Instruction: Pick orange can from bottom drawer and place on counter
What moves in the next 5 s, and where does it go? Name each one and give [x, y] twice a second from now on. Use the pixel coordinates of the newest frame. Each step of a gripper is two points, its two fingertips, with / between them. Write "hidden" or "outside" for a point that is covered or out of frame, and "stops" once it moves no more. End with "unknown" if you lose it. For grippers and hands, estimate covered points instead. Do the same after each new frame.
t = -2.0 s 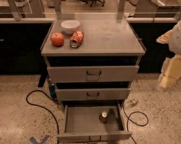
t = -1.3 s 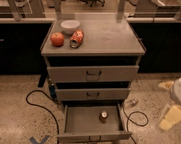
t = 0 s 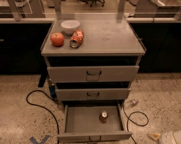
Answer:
robot gripper: [147, 135]/[148, 143] [135, 131]/[135, 143] [124, 124]/[124, 143] [119, 121]/[119, 143] [117, 119]/[115, 143] [117, 113]/[110, 140] [115, 113]/[108, 139] [113, 108]/[105, 132] [111, 104]/[101, 125] [108, 109]/[98, 128] [104, 114]/[96, 132]

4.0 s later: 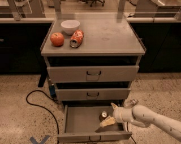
orange-brown patterned can: [104, 117] [104, 117] [104, 117] [104, 117] [104, 117] [103, 117] [103, 117] [99, 118] [99, 118] [99, 118] [97, 118]
robot gripper: [111, 104]/[101, 125] [108, 109]/[98, 128] [104, 114]/[96, 132] [104, 113]/[95, 131] [106, 112]/[95, 128] [107, 112]/[95, 126] [105, 113]/[93, 128] [103, 115]/[93, 130] [103, 114]/[92, 129] [103, 114]/[91, 129] [101, 114]/[90, 129]

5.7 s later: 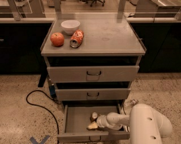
orange-brown patterned can: [94, 118] [93, 119] [92, 119] [91, 116] [93, 108] [99, 99] [102, 97] [106, 95] [114, 91] [119, 89] [119, 78]
robot gripper: [98, 115]/[88, 128] [96, 116]/[89, 126] [94, 118]/[90, 123] [93, 114]/[89, 121] [96, 106]/[92, 113] [102, 96]/[99, 104] [106, 93]/[102, 102] [109, 91]/[106, 101] [117, 87]/[113, 97] [123, 84]/[119, 95] [123, 73]/[119, 84]

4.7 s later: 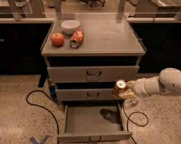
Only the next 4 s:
orange-brown patterned can: [119, 89] [119, 72] [122, 54] [125, 42] [120, 43] [115, 42] [117, 40] [85, 93] [77, 102]
robot gripper: [123, 84]/[119, 95] [123, 67]/[119, 79] [127, 49]/[122, 62] [130, 37]/[124, 50] [125, 38]/[120, 50] [120, 38]/[116, 50] [121, 35]/[118, 47] [114, 43]/[113, 46] [114, 43]/[114, 46]

